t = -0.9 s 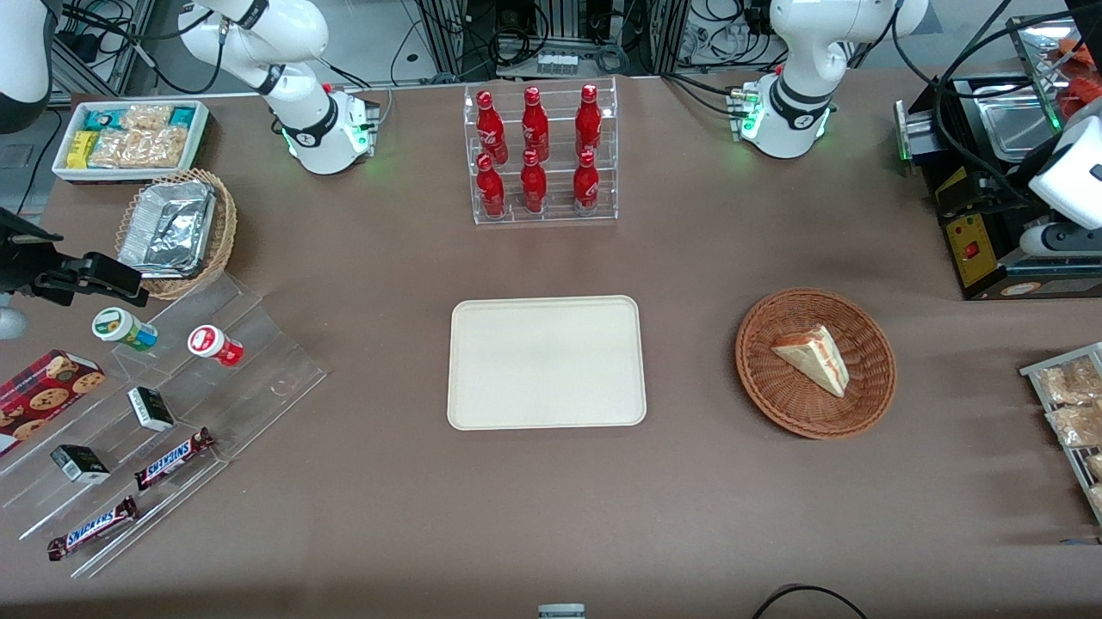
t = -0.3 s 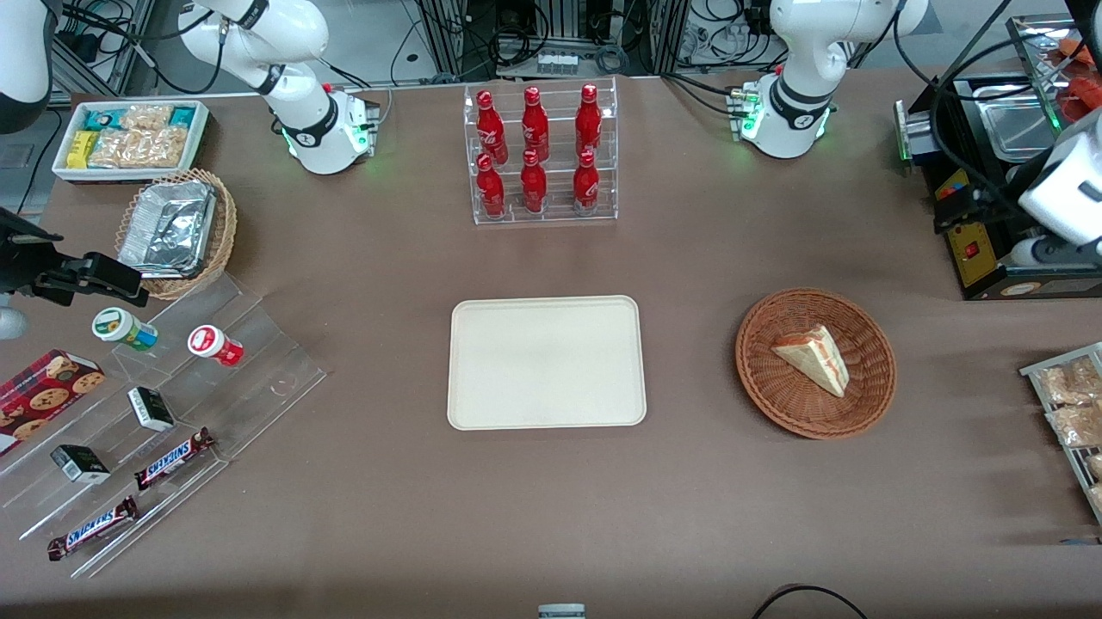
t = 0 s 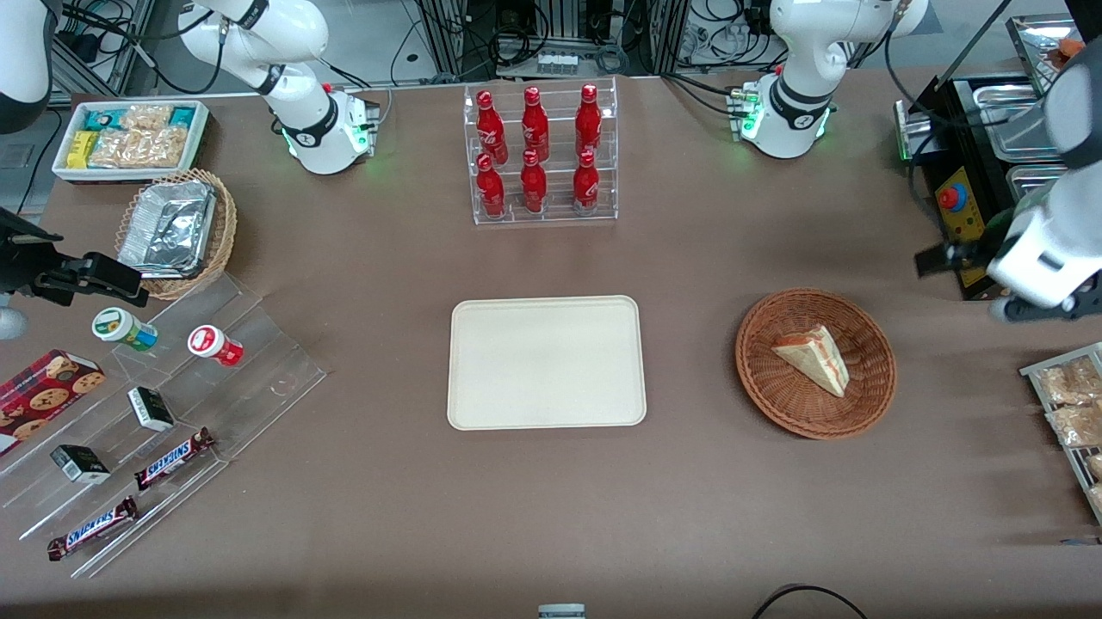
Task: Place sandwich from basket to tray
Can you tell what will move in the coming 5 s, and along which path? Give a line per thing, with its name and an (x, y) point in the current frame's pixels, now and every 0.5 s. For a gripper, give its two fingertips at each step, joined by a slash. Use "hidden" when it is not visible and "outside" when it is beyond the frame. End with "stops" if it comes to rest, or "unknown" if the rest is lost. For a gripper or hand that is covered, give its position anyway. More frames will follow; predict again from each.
triangular sandwich: (814, 358) (814, 358) (814, 358) (814, 358) (817, 361) (786, 349) (722, 345) (611, 358) (552, 362) (542, 364) (542, 365)
gripper: (923, 269)/(991, 261) (872, 340)/(913, 309) (820, 355)/(849, 322) (802, 350)/(832, 319) (806, 351)/(822, 332) (809, 336)/(817, 328) (714, 311)/(722, 307) (598, 320)/(605, 318) (542, 330)/(550, 329) (533, 340)/(553, 337) (534, 341)/(583, 329)

